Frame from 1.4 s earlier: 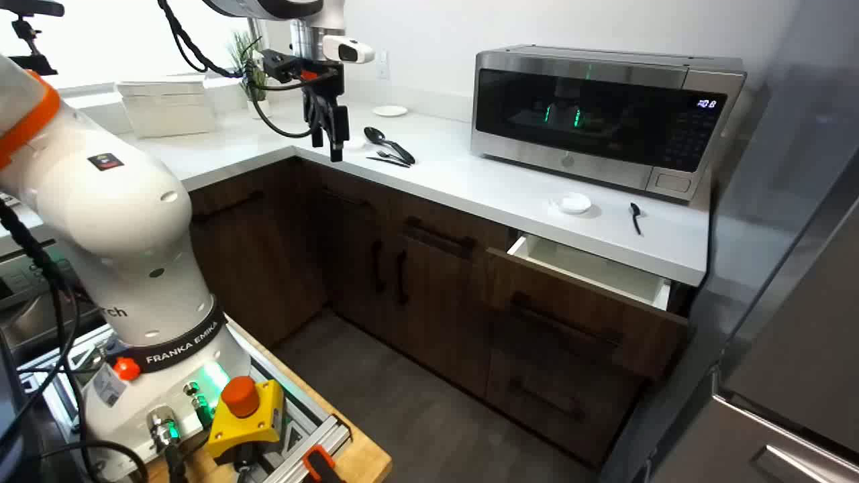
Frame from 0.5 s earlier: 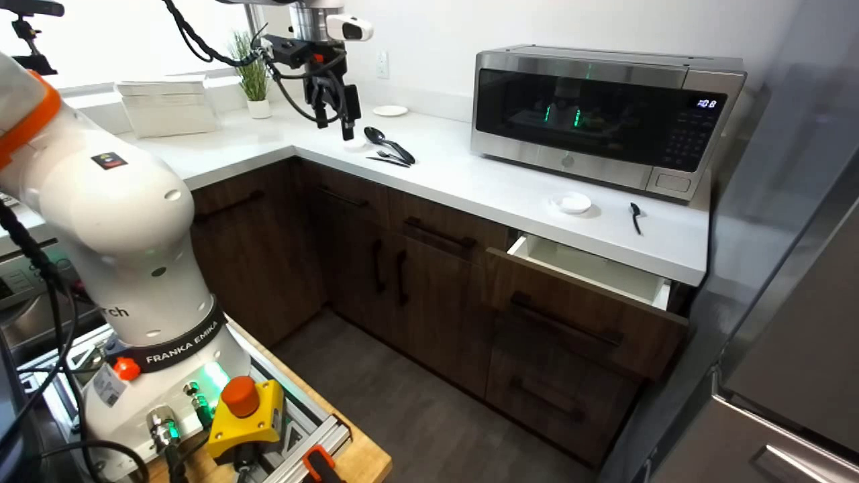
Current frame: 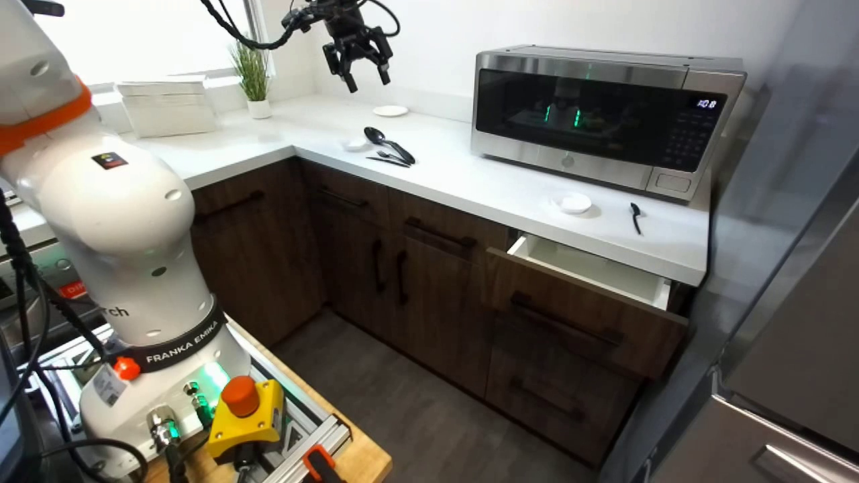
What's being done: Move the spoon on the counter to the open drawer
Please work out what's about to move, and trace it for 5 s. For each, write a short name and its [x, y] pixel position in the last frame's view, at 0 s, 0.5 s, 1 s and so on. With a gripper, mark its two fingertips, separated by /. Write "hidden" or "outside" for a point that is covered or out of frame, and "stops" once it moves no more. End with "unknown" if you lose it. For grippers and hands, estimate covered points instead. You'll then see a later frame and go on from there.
gripper: [388, 83]/[358, 92] [420, 62]/[396, 84] [422, 68]/[400, 90] [417, 82]/[394, 101] [404, 118]/[380, 131] [405, 126]/[380, 138] [403, 125]/[378, 137] [405, 131]/[379, 140] [403, 129]/[378, 138] [405, 134]/[381, 142] [405, 144]/[393, 147]

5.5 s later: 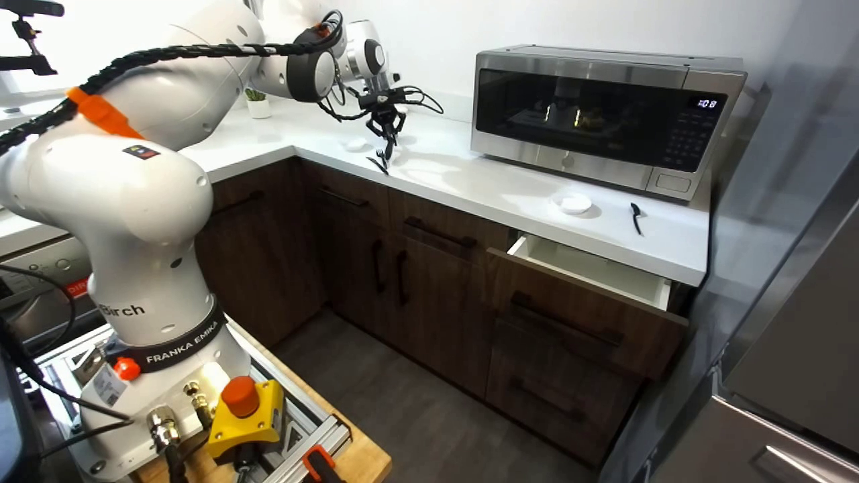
large black serving spoon: [389, 138] [383, 101] [392, 70] [404, 45] [417, 35] [425, 32] [467, 29] [540, 42] [568, 87] [597, 132] [620, 173]
gripper: [396, 145]/[392, 146] [388, 110]/[384, 111] [399, 79]/[395, 81] [406, 59]/[403, 60] [418, 52]/[415, 52] [420, 54]/[418, 54] [451, 49]/[450, 47] [535, 74]/[535, 71] [569, 155]/[571, 152] [570, 151]/[571, 148] [599, 205]/[602, 202]

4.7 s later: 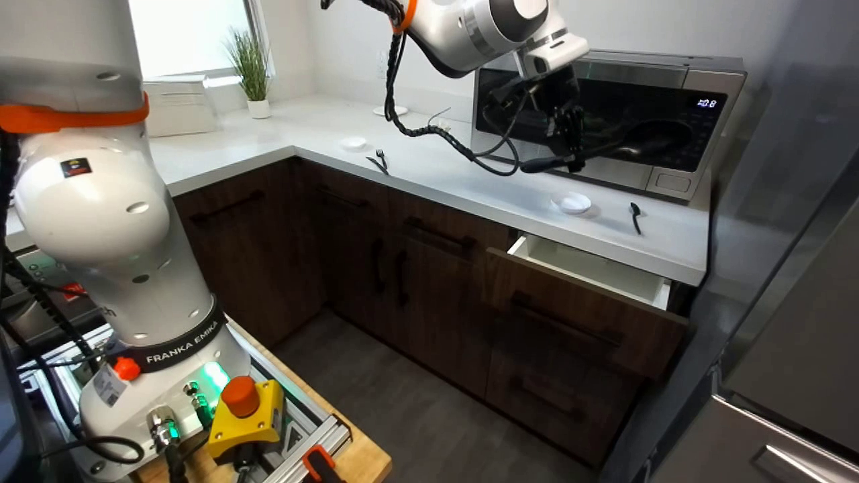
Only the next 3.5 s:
large black serving spoon: [611, 153] [627, 190] [644, 228] [647, 244] [640, 247] [617, 256] [609, 261] [600, 286]
gripper: [577, 171]/[579, 168] [617, 220]/[621, 217] [604, 250]/[607, 248] [602, 262]/[605, 259] [597, 263]/[600, 261] [579, 272]/[581, 270] [578, 270]/[579, 267] [576, 278]/[580, 268]

